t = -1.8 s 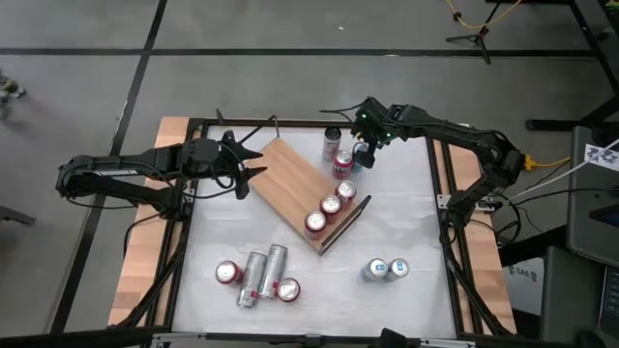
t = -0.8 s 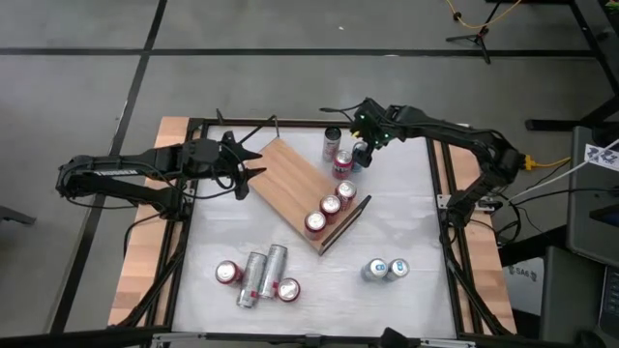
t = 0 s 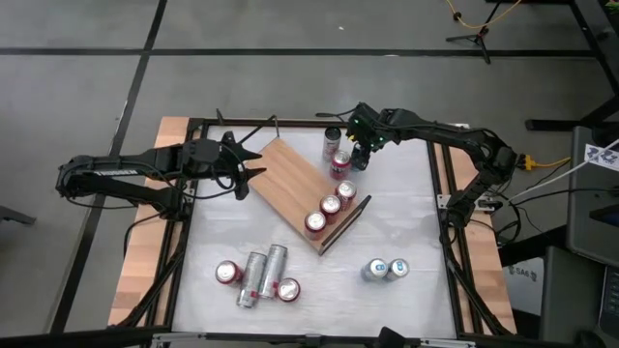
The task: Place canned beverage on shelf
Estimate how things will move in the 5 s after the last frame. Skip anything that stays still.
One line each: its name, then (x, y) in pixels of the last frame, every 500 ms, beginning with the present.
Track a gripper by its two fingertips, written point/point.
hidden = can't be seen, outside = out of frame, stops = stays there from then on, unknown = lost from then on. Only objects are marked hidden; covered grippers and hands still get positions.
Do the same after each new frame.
dark blue slim can: (358, 158) (359, 152) (357, 129) (336, 144) (328, 167) (326, 174) (325, 178) stops
robot's right gripper: (355, 156)/(361, 145) (357, 150)/(364, 138) (355, 124)/(363, 113) (335, 142)/(341, 130) (328, 162)/(335, 150) (327, 170)/(334, 159) (324, 175)/(331, 163) (324, 179)/(330, 167) stops

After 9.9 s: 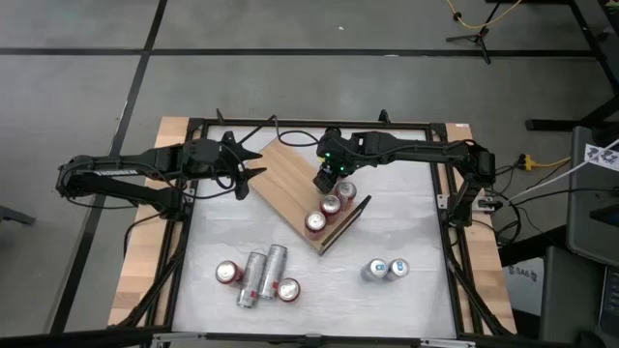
robot's right gripper: (320, 180)/(331, 169) (319, 181)/(332, 168) (318, 182)/(333, 167) (318, 181)/(333, 166) (323, 175)/(338, 158) (354, 198)/(370, 178) (357, 241)/(374, 218) (359, 255)/(377, 236) (362, 267)/(380, 249) (360, 274)/(378, 256) (363, 277)/(380, 258)

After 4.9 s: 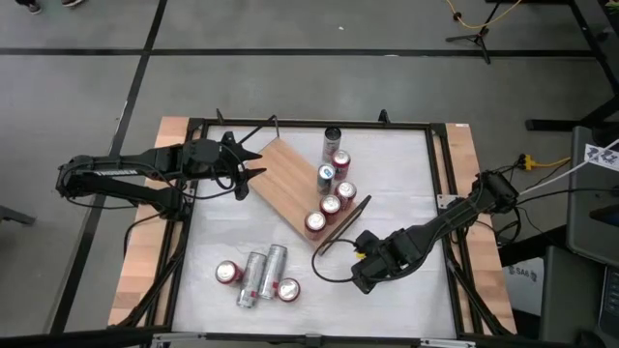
teal and silver slim can: hidden hidden hidden hidden hidden hidden (349, 277) (327, 233) (315, 186) stops
robot's left gripper: (262, 157)/(266, 169) (262, 157)/(266, 169) (262, 157)/(266, 169) (262, 157)/(266, 169) (262, 157)/(266, 169) (262, 157)/(266, 169) (262, 157)/(266, 169) (262, 157)/(266, 169) (268, 162)/(272, 173) (280, 169)/(283, 180) (290, 174)/(294, 185)
robot's right gripper: (362, 275)/(380, 257) (364, 279)/(380, 259) (365, 279)/(381, 259) (364, 281)/(379, 261) (365, 278)/(377, 263) (365, 276)/(374, 264) (353, 277)/(361, 262) (333, 232)/(338, 217) (320, 182)/(325, 167) (315, 186)/(319, 172) (314, 187)/(318, 173)

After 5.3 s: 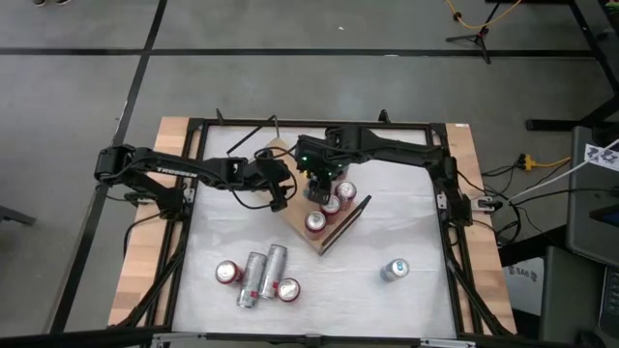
robot's left gripper: (290, 176)/(293, 187) (278, 189)/(279, 200) (272, 199)/(272, 211) (272, 205)/(272, 216) stops
robot's right gripper: (314, 188)/(318, 175) (314, 190)/(318, 176) (313, 191)/(317, 178) (314, 194)/(317, 180) (314, 195)/(316, 180) (313, 196)/(316, 179) (308, 190)/(311, 173) (328, 159)/(333, 141) (342, 143)/(349, 127) (337, 157)/(344, 142) (332, 168)/(337, 153)

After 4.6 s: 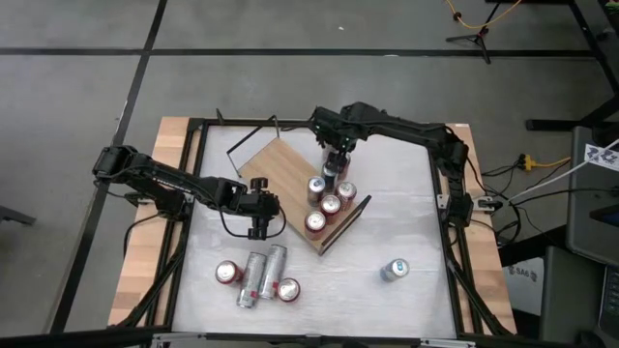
robot's right gripper: (337, 160)/(343, 145) (331, 169)/(337, 154) (333, 164)/(339, 149) (331, 166)/(336, 148) (340, 213)/(344, 192) (381, 273)/(388, 252) (396, 280)/(407, 262) (391, 268)/(404, 253) stops

